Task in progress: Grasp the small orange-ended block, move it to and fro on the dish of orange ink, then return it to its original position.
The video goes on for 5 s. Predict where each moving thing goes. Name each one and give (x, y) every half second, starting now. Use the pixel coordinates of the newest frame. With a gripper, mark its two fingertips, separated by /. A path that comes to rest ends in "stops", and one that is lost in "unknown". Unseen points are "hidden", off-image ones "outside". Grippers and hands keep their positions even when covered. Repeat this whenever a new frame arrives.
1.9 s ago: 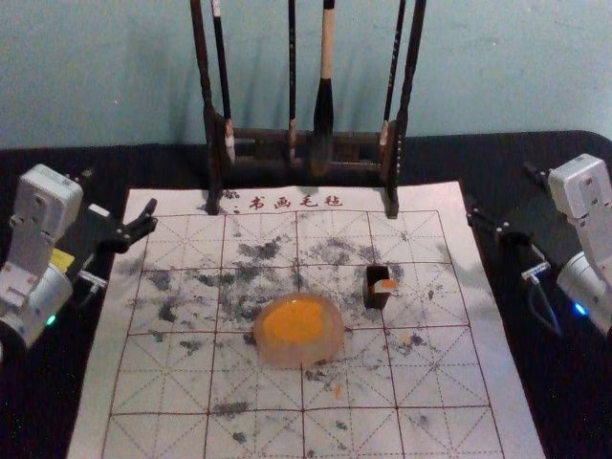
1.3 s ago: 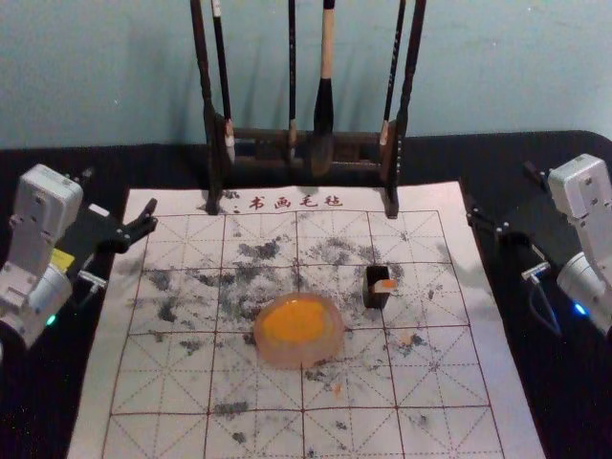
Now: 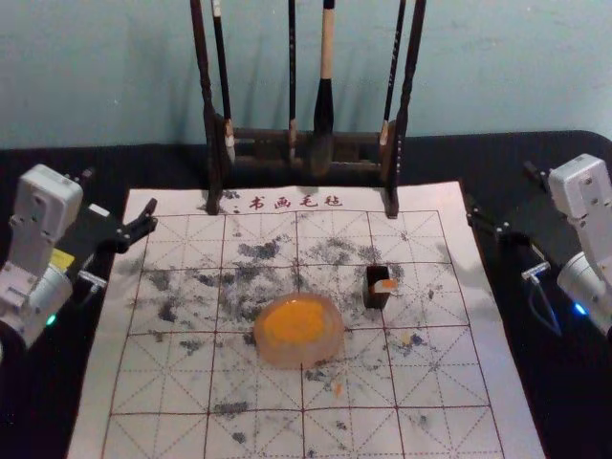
robot's right gripper: (470, 195)/(526, 164) (461, 201)/(515, 167) (436, 234)/(481, 190) (399, 308)/(423, 247) (384, 318)/(401, 256) (380, 303)/(393, 242) (375, 309)/(388, 250) (368, 300)/(383, 241) (369, 310)/(383, 250) (371, 315)/(384, 254) (371, 310)/(382, 257)

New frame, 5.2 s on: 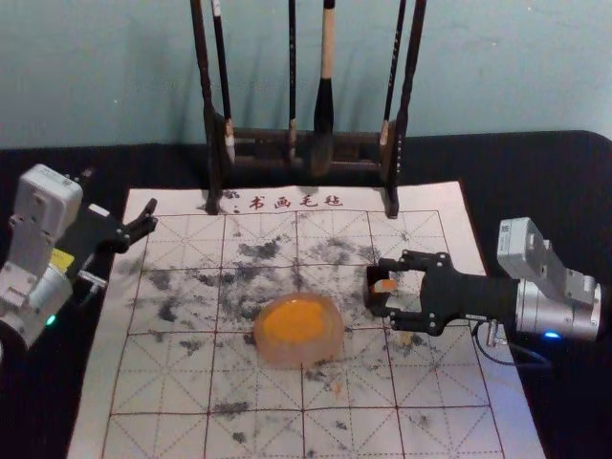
small orange ink stick: (382, 287) (383, 287) (383, 288) (388, 271) (373, 263) (358, 256) (338, 265) (314, 291) (305, 293) (300, 296) (304, 300)
robot's right gripper: (371, 305)/(380, 261) (377, 291)/(380, 276) (378, 288)/(380, 278) (385, 267)/(388, 257) (389, 239)/(391, 230) (373, 224)/(375, 214) (333, 258)/(334, 248) (308, 281)/(307, 272) (299, 282)/(298, 272) (293, 285)/(293, 275) (297, 290)/(296, 280)

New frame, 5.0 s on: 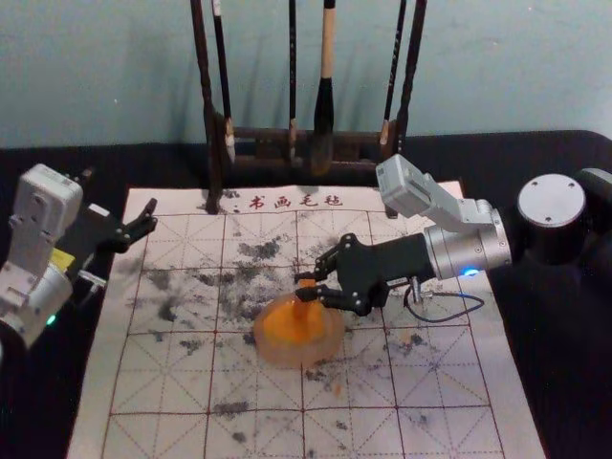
small orange ink stick: (304, 300) (310, 305) (317, 310) (313, 318) (298, 323) (291, 316) (290, 307) (299, 302) (307, 304) (308, 315) (299, 322)
robot's right gripper: (297, 290)/(296, 280) (303, 294)/(303, 284) (312, 297)/(311, 288) (308, 309)/(307, 299) (292, 317)/(290, 307) (283, 309)/(282, 300) (283, 297)/(282, 287) (291, 290)/(291, 280) (301, 291)/(300, 282) (305, 306)/(303, 296) (294, 318)/(292, 308)

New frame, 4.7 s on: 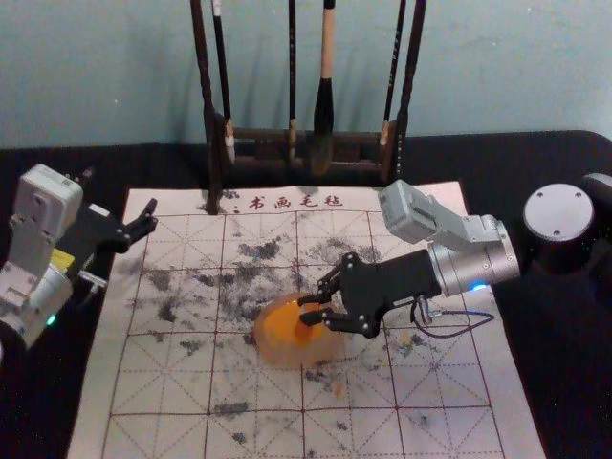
small orange ink stick: (306, 321) (294, 323) (296, 315) (298, 307) (301, 300) (310, 300) (313, 308) (312, 316) (308, 321) (305, 326) (294, 324)
robot's right gripper: (302, 313)/(300, 303) (289, 316)/(287, 306) (280, 306)/(279, 296) (283, 296)/(282, 286) (295, 290)/(294, 280) (304, 290)/(303, 280) (309, 297)/(308, 287) (307, 307)/(305, 297) (307, 314)/(305, 304) (299, 321)/(298, 310) (287, 319)/(286, 309)

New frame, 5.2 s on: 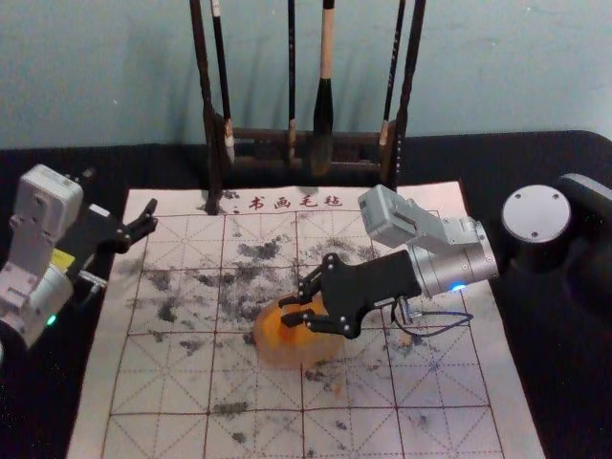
small orange ink stick: (290, 321) (282, 317) (287, 308) (295, 304) (301, 304) (303, 293) (318, 278) (356, 269) (386, 267) stops
robot's right gripper: (282, 316)/(280, 306) (276, 309)/(274, 299) (281, 298)/(279, 288) (289, 295)/(287, 285) (294, 294)/(293, 284) (294, 285)/(293, 275) (307, 269)/(306, 258) (350, 264)/(350, 253) (382, 259)/(383, 249) (384, 257)/(385, 247) (379, 259)/(380, 249)

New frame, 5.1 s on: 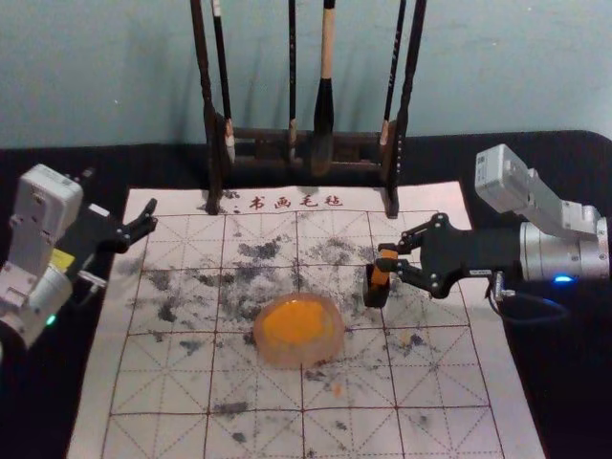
small orange ink stick: (384, 267) (381, 269) (380, 269) (380, 270) (378, 276) (377, 286) stops
robot's right gripper: (378, 259)/(380, 249) (376, 265)/(377, 256) (374, 260)/(375, 251) (373, 262)/(375, 253) (373, 263)/(375, 252) (368, 276)/(375, 240) (364, 261)/(380, 204) (406, 214)/(449, 174) (423, 232)/(471, 204) stops

